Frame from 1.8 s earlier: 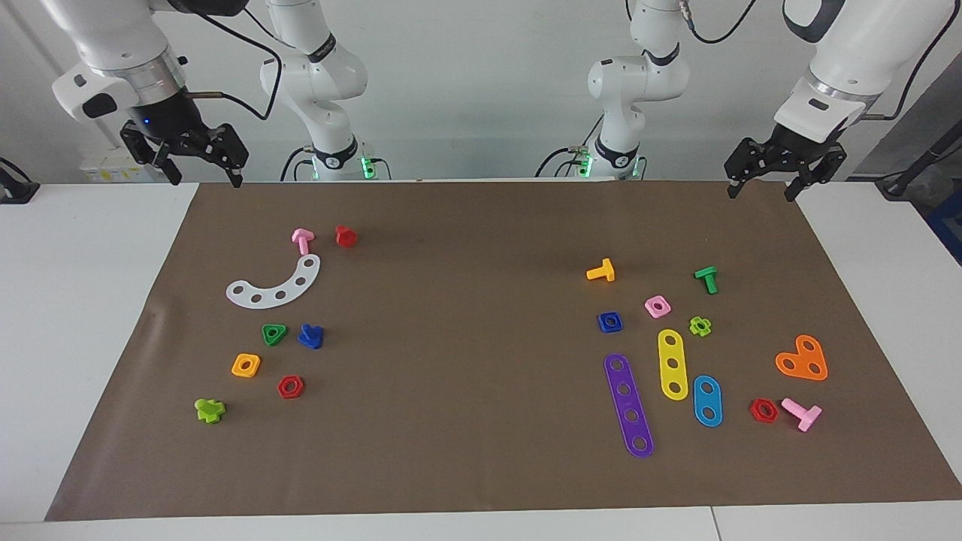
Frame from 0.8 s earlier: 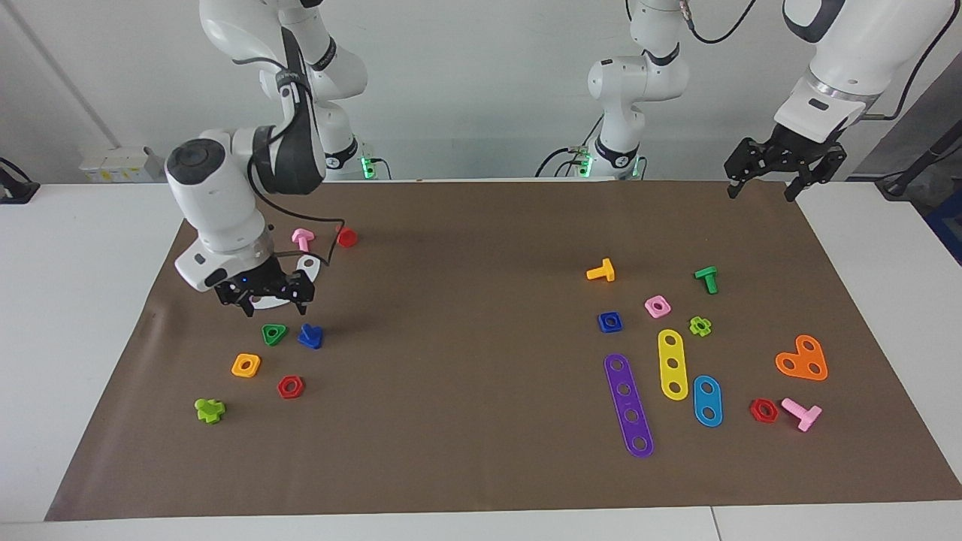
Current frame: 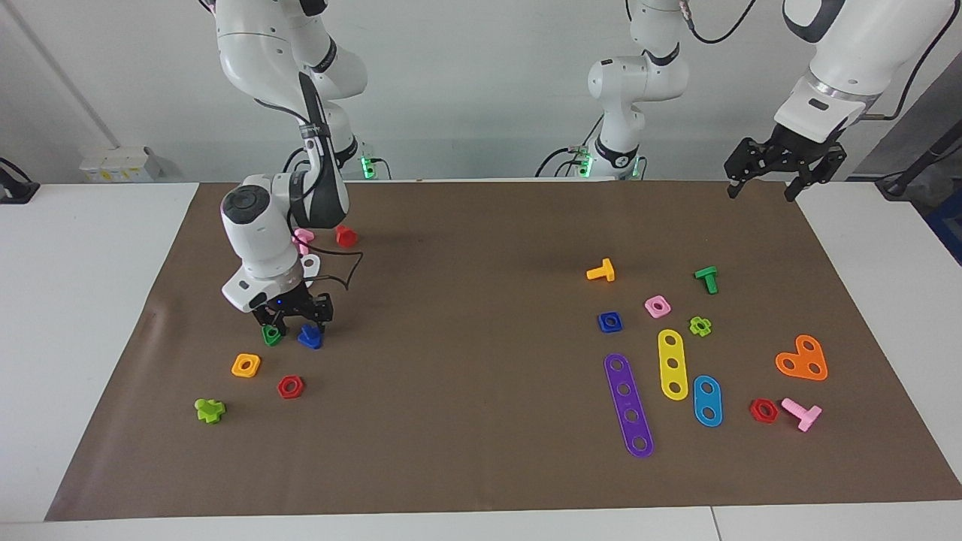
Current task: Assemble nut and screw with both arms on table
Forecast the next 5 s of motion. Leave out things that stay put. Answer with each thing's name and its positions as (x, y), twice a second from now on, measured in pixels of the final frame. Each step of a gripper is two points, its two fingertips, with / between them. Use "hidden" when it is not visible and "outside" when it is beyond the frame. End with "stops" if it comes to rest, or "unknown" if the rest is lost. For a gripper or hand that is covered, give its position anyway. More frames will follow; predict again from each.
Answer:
blue screw: (311, 337) (310, 337) (310, 337) (312, 338) (381, 321) (450, 304) (492, 300) (498, 308) stops
robot's left gripper: (736, 193)/(789, 195) (736, 193)/(789, 195) (736, 193)/(789, 195) (736, 193)/(789, 195) (736, 193)/(789, 195) (736, 193)/(789, 195) (736, 193)/(789, 195) (736, 193)/(789, 195) (736, 193)/(789, 195) (726, 206)/(779, 208) (687, 242)/(737, 245)
robot's right gripper: (284, 333)/(321, 331) (296, 335)/(314, 333) (299, 335)/(314, 334) (304, 334)/(312, 334) (318, 305)/(328, 305) (444, 287)/(454, 287) (490, 300)/(499, 300) (494, 307)/(502, 307) (477, 303)/(508, 305) (353, 288)/(400, 295) (235, 245)/(285, 250)

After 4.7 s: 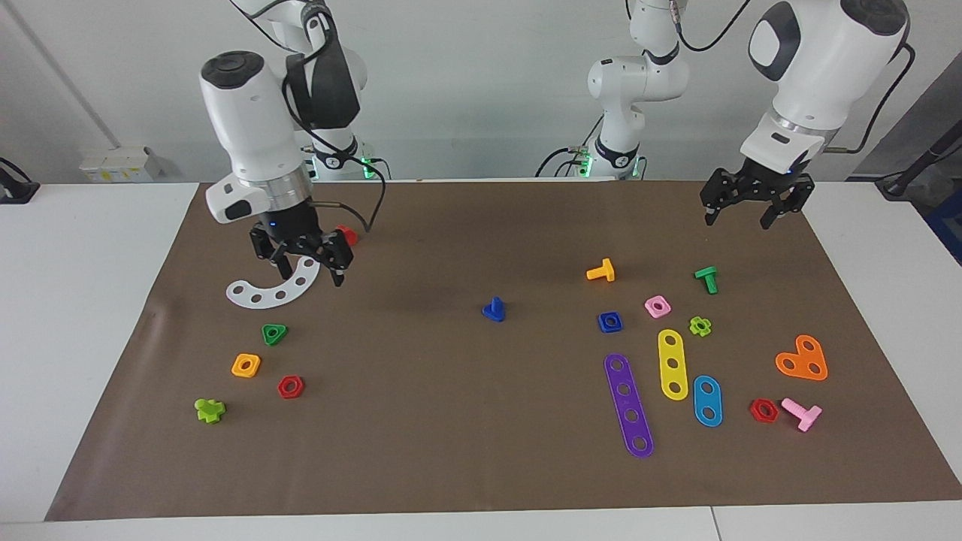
blue square nut: (609, 322) (609, 322) (609, 322) (609, 322) (609, 322) (610, 322) (610, 322) (610, 322) (611, 323) (599, 323) (542, 311)
robot's left gripper: (713, 221)/(765, 223) (663, 261)/(709, 263) (628, 296)/(671, 296) (612, 309)/(653, 309) (595, 324)/(631, 324) (595, 326)/(631, 325) (596, 323)/(627, 322) (598, 323)/(625, 322) (603, 323)/(622, 323) (596, 324)/(618, 325) (531, 311)/(553, 315)
robot's right gripper: (290, 276)/(338, 283) (200, 223)/(251, 228) (181, 197)/(232, 202) (175, 183)/(230, 189) (177, 187)/(234, 191) stops

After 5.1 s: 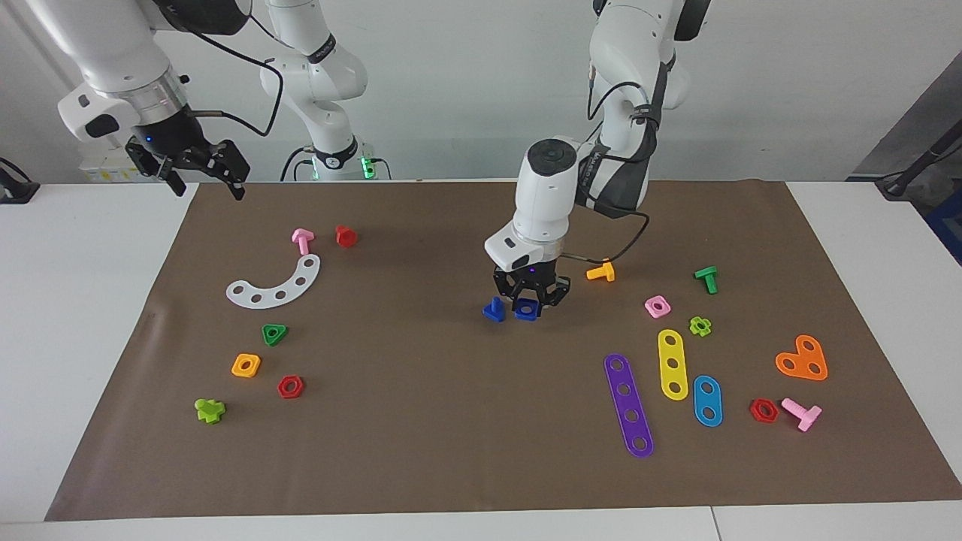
blue square nut: (526, 308) (503, 303) (499, 301) stops
robot's left gripper: (516, 308)/(538, 312) (494, 303)/(514, 308) (489, 299)/(509, 303) (489, 298)/(509, 303) (488, 299)/(508, 303) (484, 298)/(504, 303) (485, 298)/(504, 302) (482, 293)/(523, 300) (559, 281)/(604, 285) (660, 266)/(708, 266) (717, 226)/(769, 225)

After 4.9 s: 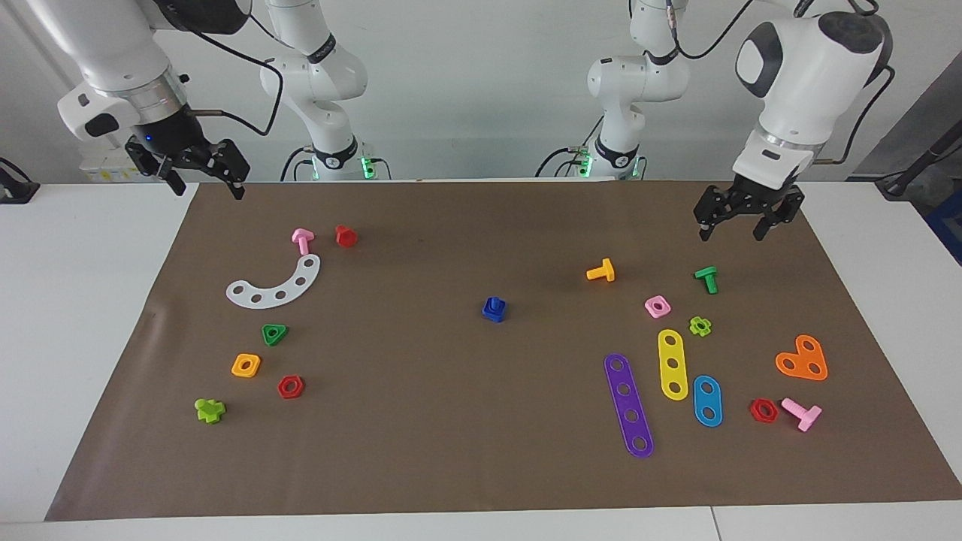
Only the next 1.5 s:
robot's left gripper: (709, 235)/(760, 234) (747, 188)/(803, 186) (744, 187)/(799, 187) (736, 193)/(790, 193)

